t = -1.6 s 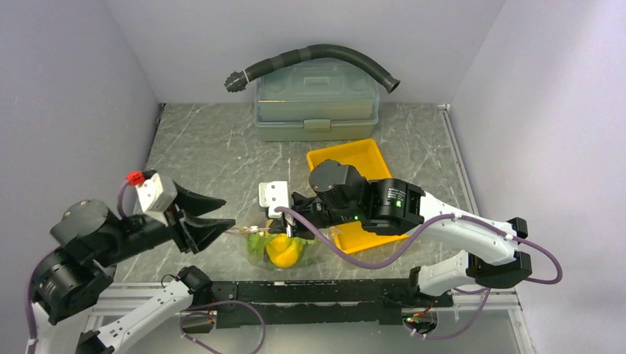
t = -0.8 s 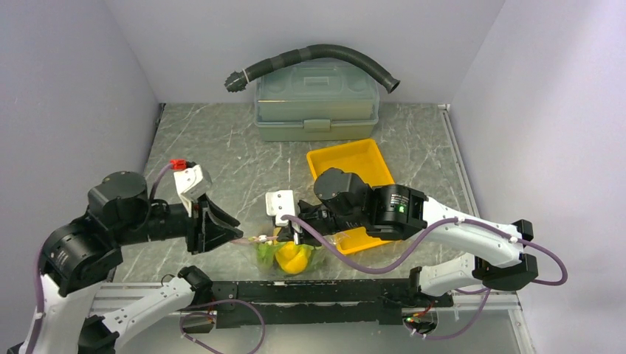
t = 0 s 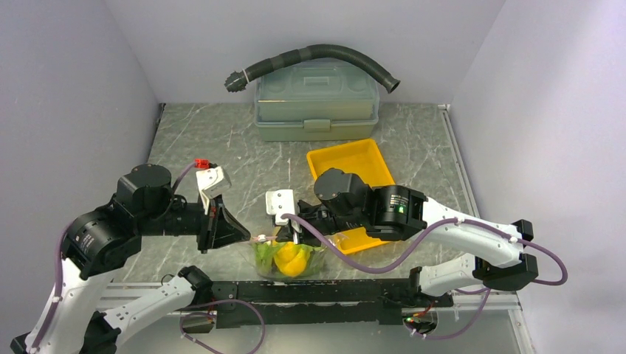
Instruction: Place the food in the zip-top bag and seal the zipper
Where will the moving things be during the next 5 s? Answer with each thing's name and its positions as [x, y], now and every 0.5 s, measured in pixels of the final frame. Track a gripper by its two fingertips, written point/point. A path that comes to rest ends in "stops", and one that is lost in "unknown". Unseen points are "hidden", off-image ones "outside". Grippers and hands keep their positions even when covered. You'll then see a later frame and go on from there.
robot's left gripper: [251, 234]/[251, 235] [253, 236]/[253, 236] [252, 236]/[252, 236] [250, 238]/[250, 238] [249, 245]/[249, 245] [249, 246]/[249, 246] [244, 239]/[244, 239] [243, 225]/[243, 225] [257, 226]/[257, 226] [265, 233]/[265, 233] [278, 232]/[279, 233]
robot's right gripper: [277, 239]/[276, 238] [276, 235]/[276, 235] [273, 235]/[273, 234] [273, 236]/[273, 235] [271, 233]/[271, 232] [267, 231]/[267, 230] [266, 228]/[266, 228] [269, 232]/[269, 232] [272, 235]/[272, 234] [273, 236]/[273, 235] [279, 239]/[279, 238]

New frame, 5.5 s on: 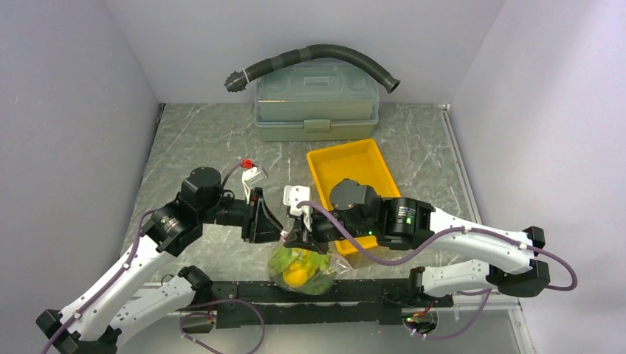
clear zip-top bag with vegetables: [305, 267] [301, 260] [296, 254] [294, 257] [296, 268] [295, 267] [291, 270] [292, 267] stops
robot's left gripper: [287, 233]/[288, 238] [264, 224]/[269, 250] [243, 218]/[253, 248] [253, 220]/[259, 252] [264, 221]/[266, 246] [264, 228]/[265, 243] [265, 232]/[264, 243] [263, 236]/[263, 241] [264, 240]/[264, 240] [263, 240]/[263, 240] [254, 238]/[254, 238]

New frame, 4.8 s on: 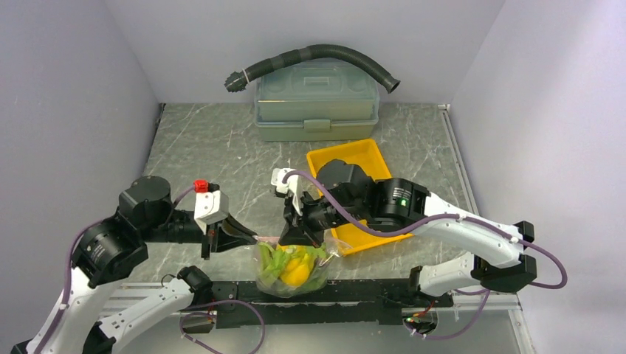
clear zip-top bag with vegetables: [293, 266] [297, 262] [297, 262] [307, 261] [297, 267] [291, 265] [291, 259] [276, 248] [261, 236] [251, 219] [243, 200]
robot's left gripper: [257, 238]/[257, 238] [247, 239]/[247, 239] [242, 236]/[243, 237] [236, 217]/[244, 253] [253, 214]/[257, 251] [265, 220]/[265, 254] [266, 226]/[266, 254] [267, 233]/[268, 236] [257, 215]/[259, 218] [240, 187]/[242, 189] [231, 153]/[234, 155]
robot's right gripper: [280, 240]/[280, 240] [289, 239]/[289, 239] [285, 236]/[286, 236] [292, 240]/[292, 240] [283, 247]/[283, 246] [274, 245]/[274, 244] [273, 238]/[273, 237] [274, 233]/[274, 233] [293, 221]/[297, 201] [315, 212]/[324, 193] [319, 211]/[327, 194]

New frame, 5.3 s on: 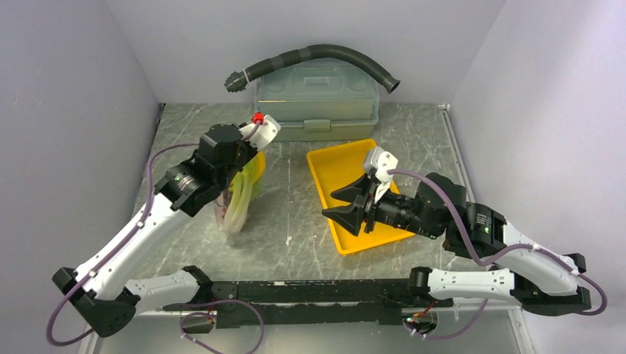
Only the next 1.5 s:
clear zip-top bag with vegetables: [239, 190] [247, 193] [249, 200] [254, 207]
robot's left gripper: [239, 138]/[242, 140] [272, 160]/[274, 162] [292, 207]/[294, 209] [291, 220]/[300, 228]
robot's right gripper: [323, 210]/[331, 194] [331, 209]/[340, 193] [330, 215]/[344, 196] [332, 217]/[357, 200]

